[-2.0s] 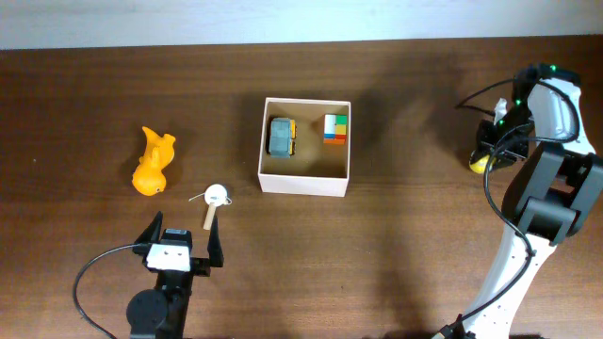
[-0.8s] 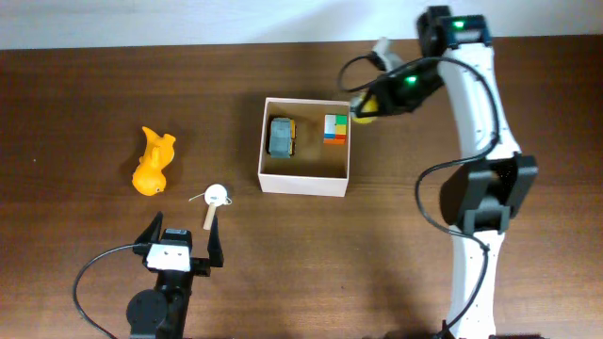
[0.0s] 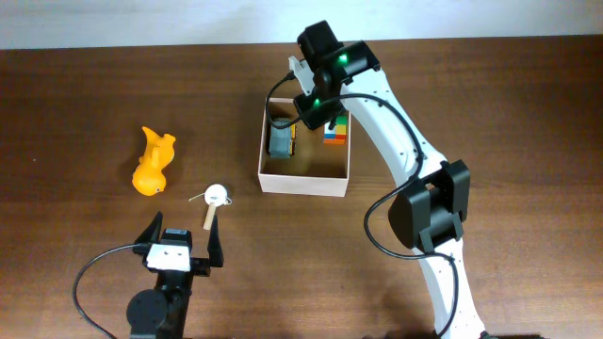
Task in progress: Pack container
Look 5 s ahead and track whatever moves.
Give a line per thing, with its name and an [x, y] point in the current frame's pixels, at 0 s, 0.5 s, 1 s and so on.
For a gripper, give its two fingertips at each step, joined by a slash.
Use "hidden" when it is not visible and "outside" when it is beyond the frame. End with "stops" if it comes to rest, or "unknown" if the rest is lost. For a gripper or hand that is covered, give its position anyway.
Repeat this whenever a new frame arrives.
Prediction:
robot's left gripper: [162, 213]/[213, 217] [162, 213]/[213, 217] [162, 213]/[213, 217] [162, 213]/[213, 217] [162, 213]/[213, 217] [162, 213]/[213, 217] [166, 214]/[216, 218] [120, 185]/[179, 184] [159, 181]/[206, 186] [159, 139]/[204, 143] [122, 148]/[167, 143]
robot's right gripper: [307, 122]/[318, 116] [310, 139]/[321, 134] [300, 135]/[324, 124] [297, 123]/[322, 111] [369, 81]/[418, 83] [472, 69]/[517, 91] [505, 73]/[549, 100] stops

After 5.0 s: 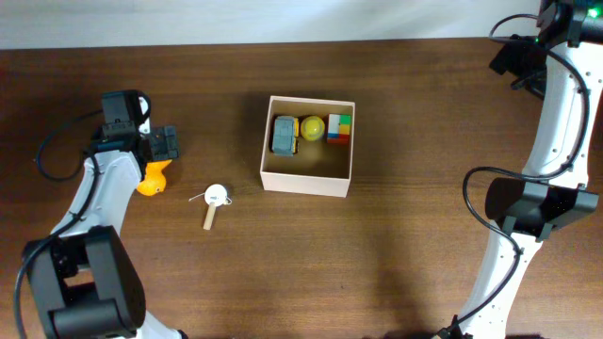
orange toy animal: [155, 163] [155, 164] [166, 152] [217, 135] [278, 142] [300, 157] [304, 164] stops
robot's left gripper: [122, 148]/[167, 143] [148, 159]/[163, 157] [169, 155]/[171, 155] [211, 109]/[213, 110] [296, 130]/[296, 132] [305, 150]/[305, 152] [305, 152]/[307, 169] [297, 134]/[303, 155] [213, 134]/[250, 148] [192, 188]/[229, 185] [195, 220]/[231, 217]

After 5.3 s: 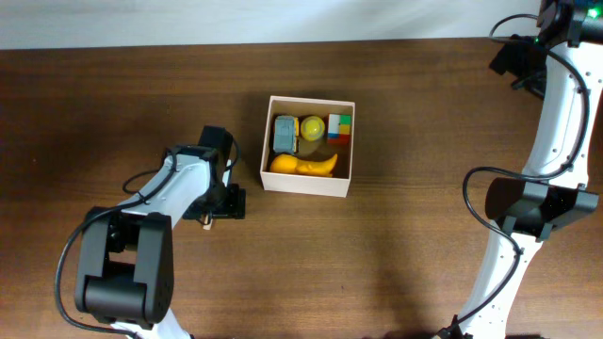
white rattle drum with wooden handle: [214, 203] [222, 201] [221, 193] [228, 131] [275, 114] [306, 124] [310, 137] [315, 151] stops
robot's left gripper: [203, 216]/[237, 216] [218, 215]/[225, 215] [219, 206]/[224, 206] [220, 139]/[225, 140] [266, 124]/[270, 126] [309, 131]/[313, 134] [313, 150]/[316, 154] [307, 143]/[319, 175] [306, 139]/[320, 177] [232, 92]/[274, 112] [156, 89]/[206, 97]

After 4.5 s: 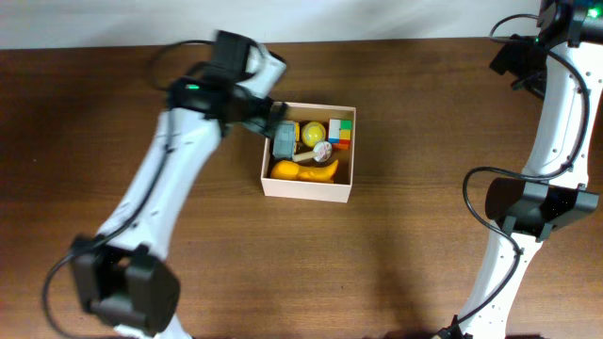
robot's left gripper: [242, 94]/[282, 116] [156, 89]/[207, 97] [151, 99]/[202, 107] [103, 107]/[166, 109] [129, 191]/[187, 190] [145, 217]/[197, 216] stops
robot's right gripper: [504, 73]/[548, 100] [505, 73]/[548, 100] [505, 73]/[548, 100] [505, 73]/[548, 100] [504, 73]/[548, 100] [505, 73]/[548, 100] [505, 73]/[548, 100] [504, 73]/[548, 100] [518, 60]/[564, 91] [569, 97]/outside [528, 126]/[576, 163]

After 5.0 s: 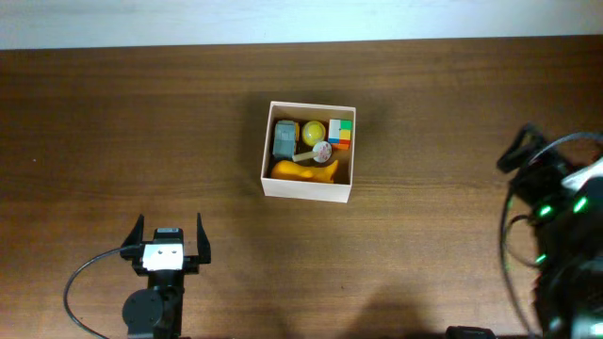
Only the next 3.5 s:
robot's right gripper: [522, 127]/[570, 162] [473, 183]/[512, 202] [449, 194]/[493, 205] [424, 206]/[470, 207] stops

